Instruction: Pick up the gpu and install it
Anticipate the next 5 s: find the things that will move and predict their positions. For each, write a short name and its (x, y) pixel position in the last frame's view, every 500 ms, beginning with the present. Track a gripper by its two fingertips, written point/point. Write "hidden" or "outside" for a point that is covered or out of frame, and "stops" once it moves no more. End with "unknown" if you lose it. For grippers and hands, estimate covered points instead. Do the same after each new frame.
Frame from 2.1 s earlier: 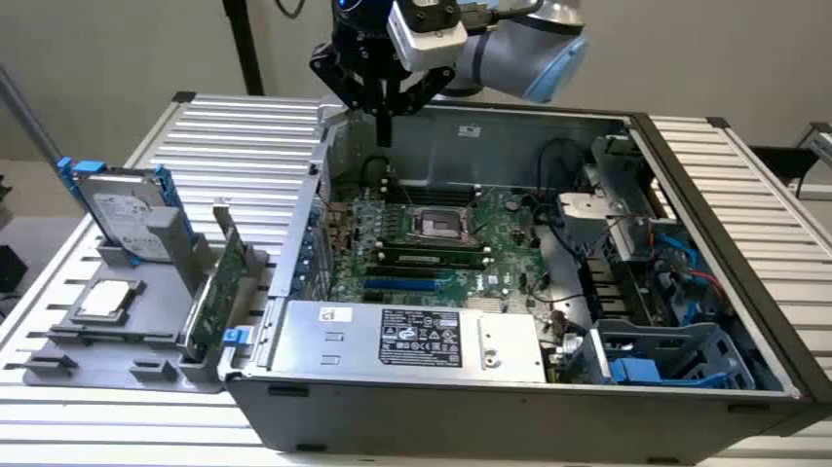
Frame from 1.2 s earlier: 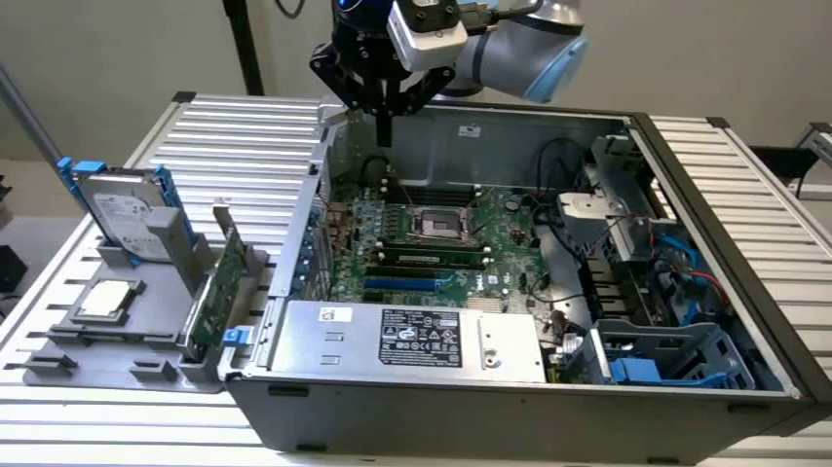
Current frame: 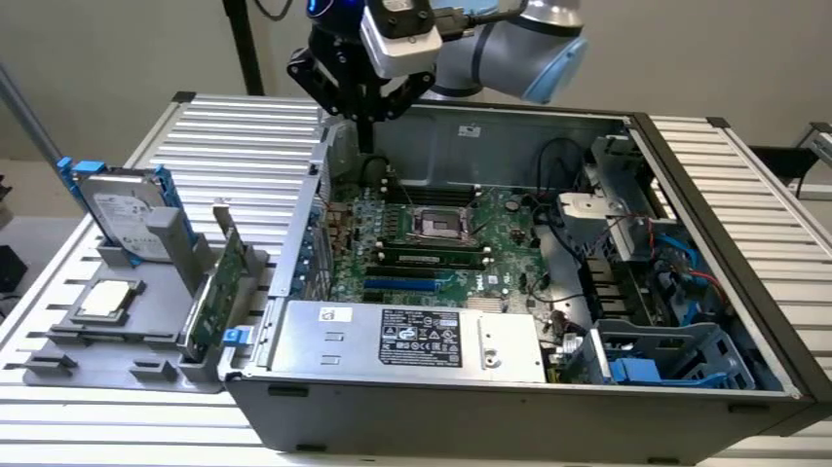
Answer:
black robot gripper: (363, 152)/(370, 152) (339, 156)/(347, 156) (315, 160)/(323, 160) (290, 163)/(298, 163) (265, 166)/(273, 166) (240, 170)/(248, 169) (216, 174)/(224, 173) (197, 178)/(205, 176) (178, 181)/(187, 179) (170, 183)/(179, 180) (170, 183)/(179, 180)

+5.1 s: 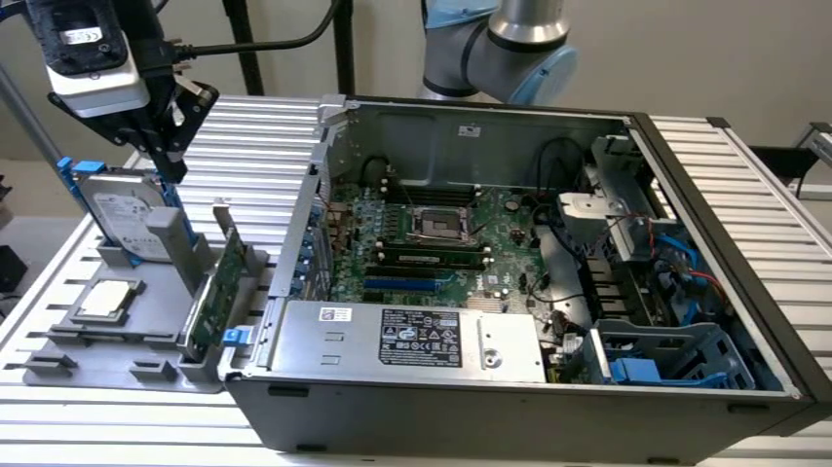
black robot gripper: (170, 183)/(179, 180) (168, 182)/(181, 181) (162, 182)/(187, 183) (159, 184)/(191, 186) (157, 190)/(194, 192) (157, 200)/(194, 203) (157, 211)/(194, 213) (158, 221)/(195, 223) (160, 231)/(196, 233) (161, 242)/(197, 243) (162, 252)/(199, 254)

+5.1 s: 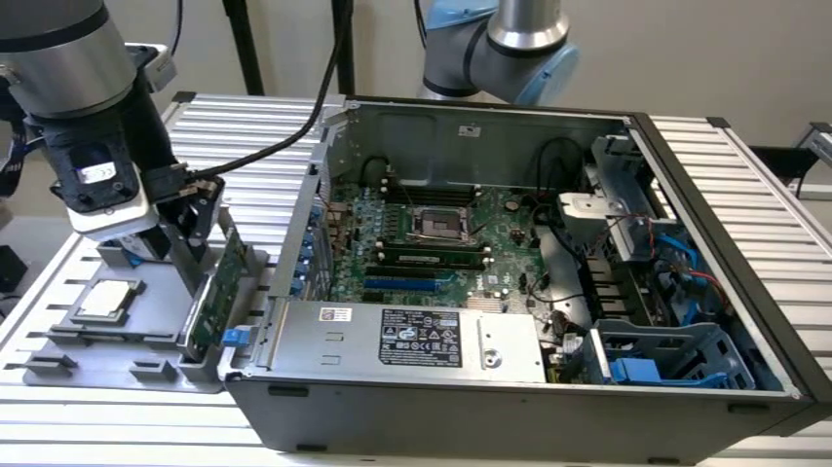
black robot gripper: (162, 254)/(199, 256) (166, 262)/(202, 263) (170, 270)/(206, 270) (174, 276)/(210, 276) (179, 281)/(215, 281) (185, 285)/(220, 285) (187, 287)/(222, 287) stops

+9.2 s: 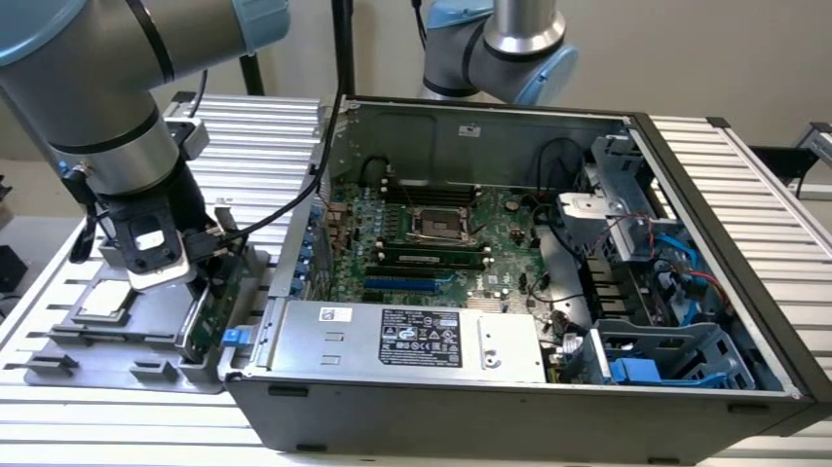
green graphics card: (214, 291) (214, 290) (213, 289) (212, 289) (211, 288) (206, 282) (201, 275) (196, 268) (190, 258) (185, 244) (183, 230)
black robot gripper: (202, 293)/(220, 294) (201, 292)/(219, 294) (200, 291)/(218, 293) (199, 290)/(217, 292) (198, 289)/(216, 291) (193, 282)/(212, 283) (188, 272)/(207, 274) (183, 263)/(202, 265) (177, 251)/(197, 254) (171, 236)/(193, 238) (168, 220)/(190, 222)

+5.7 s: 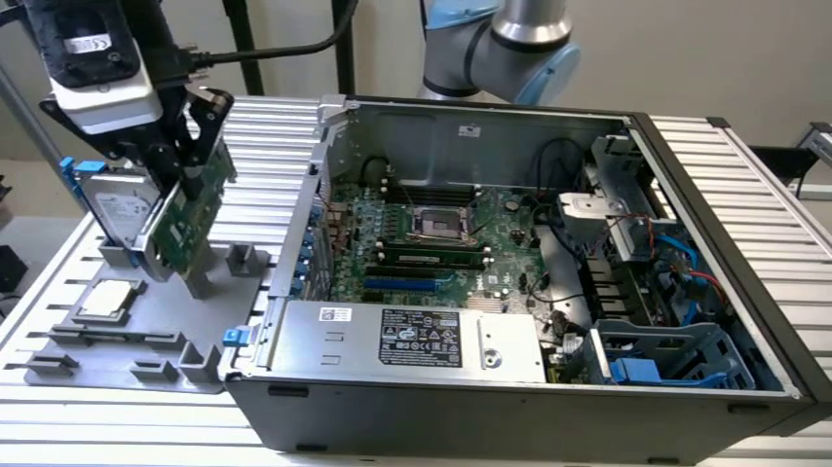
green graphics card: (186, 209) (196, 192) (210, 175) (229, 160) (252, 148) (280, 144) (308, 145) (335, 148) (365, 153) (388, 155) (410, 157)
black robot gripper: (172, 196)/(194, 198) (181, 175)/(205, 178) (197, 154)/(222, 157) (216, 136)/(243, 138) (241, 121)/(268, 124) (271, 117)/(298, 119) (301, 119)/(328, 120) (331, 123)/(358, 125) (359, 129)/(385, 130) (381, 133)/(406, 135) (402, 137)/(425, 139)

